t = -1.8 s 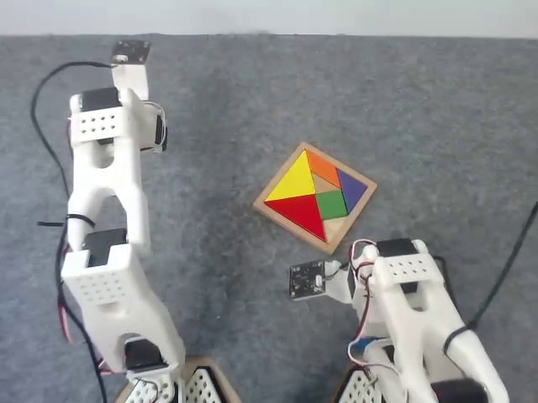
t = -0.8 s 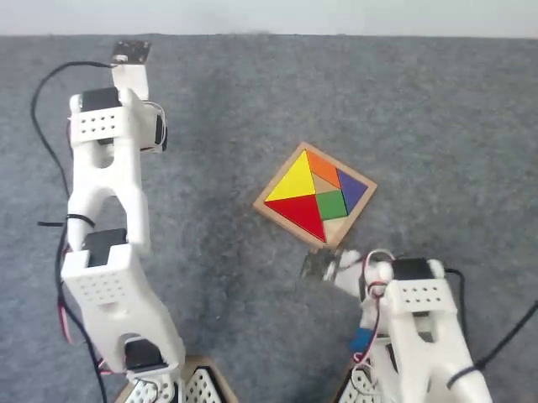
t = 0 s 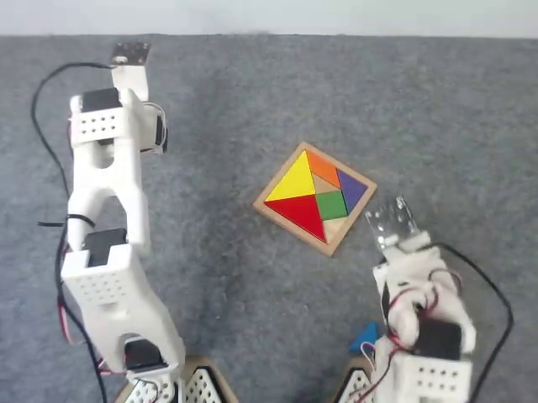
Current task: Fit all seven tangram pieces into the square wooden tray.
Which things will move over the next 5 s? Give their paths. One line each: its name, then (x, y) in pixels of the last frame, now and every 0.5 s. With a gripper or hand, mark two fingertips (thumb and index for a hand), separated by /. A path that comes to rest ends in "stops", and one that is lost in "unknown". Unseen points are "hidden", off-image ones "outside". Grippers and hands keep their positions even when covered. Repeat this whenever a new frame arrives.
left gripper: (133, 136)/(145, 135) (139, 143)/(151, 142) (145, 149)/(156, 148) (149, 153)/(161, 152) (150, 154)/(161, 154) (153, 157)/(165, 156) (155, 157)/(166, 156) (156, 156)/(168, 156) (158, 156)/(170, 155) (161, 155)/(172, 154) (163, 155)/(175, 155)
right gripper: (398, 264)/(408, 259) (407, 277)/(418, 274) (417, 290)/(427, 289) (421, 296)/(431, 295) stops
human hand: outside outside outside outside outside outside outside outside outside (314, 379)/(333, 353) (333, 340)/(348, 315)

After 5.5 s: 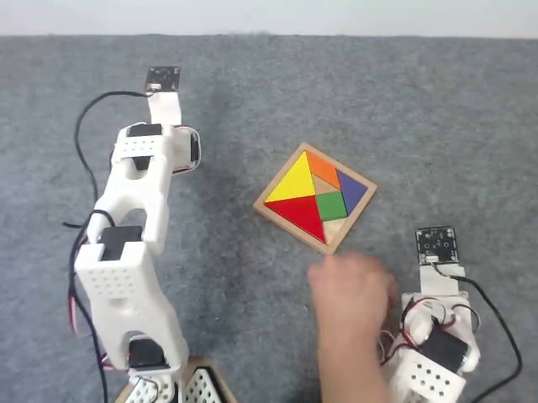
small blue triangle: hidden (377, 232) (365, 234) (365, 234) (365, 234) (365, 234) hidden (365, 234) (362, 234) (361, 233) (349, 238)
right gripper: (421, 296)/(431, 295) (421, 296)/(431, 295) (421, 296)/(431, 295) (415, 278)/(426, 275) (410, 260)/(421, 256) (377, 237)/(390, 230) (355, 238)/(372, 223) (363, 244)/(369, 221) (365, 243)/(367, 222) (363, 240)/(367, 224) (352, 243)/(356, 228)
human hand: (353, 301)/(363, 277) (388, 252)/(393, 174) outside outside outside outside outside outside outside outside outside

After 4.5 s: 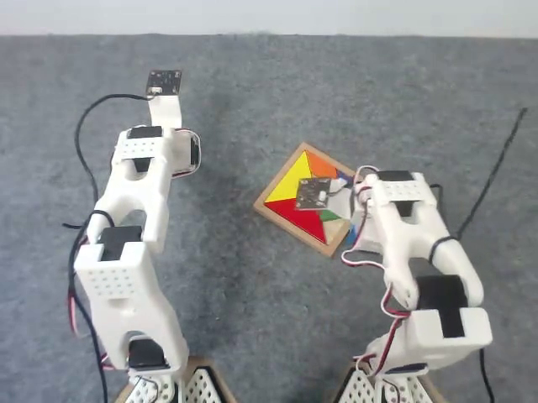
small blue triangle: (361, 233) (349, 238) (335, 225) (323, 217) (324, 223) (324, 222) (323, 217) (322, 216) (323, 222) stops
right gripper: (363, 240)/(367, 224) (352, 243)/(356, 228) (341, 231)/(341, 216) (333, 222)/(327, 208) (334, 225)/(324, 212) (335, 223)/(323, 210) (336, 219)/(326, 207) (330, 213)/(321, 205) (326, 213)/(317, 207) (336, 214)/(331, 206) (342, 225)/(343, 216)

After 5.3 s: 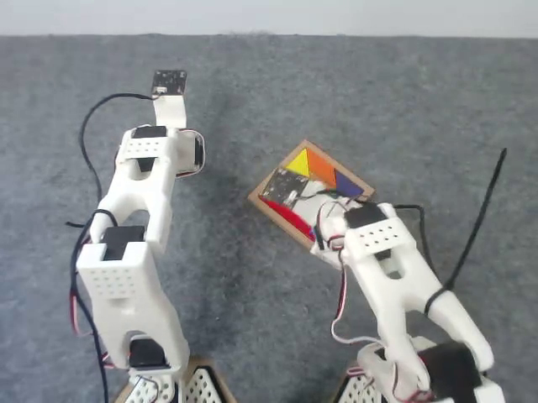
left gripper: (170, 158)/(182, 158) (170, 158)/(182, 158) (170, 158)/(182, 158) (170, 158)/(182, 158) (168, 160)/(180, 161) (166, 183)/(178, 184) (166, 215)/(177, 216) (168, 246)/(179, 247) (168, 258)/(179, 259) stops
right gripper: (335, 244)/(340, 236) (337, 235)/(344, 227) (339, 227)/(346, 220) (341, 220)/(349, 213) (360, 232)/(369, 225) (386, 257)/(396, 252) (396, 270)/(406, 266) (398, 274)/(408, 271) stops

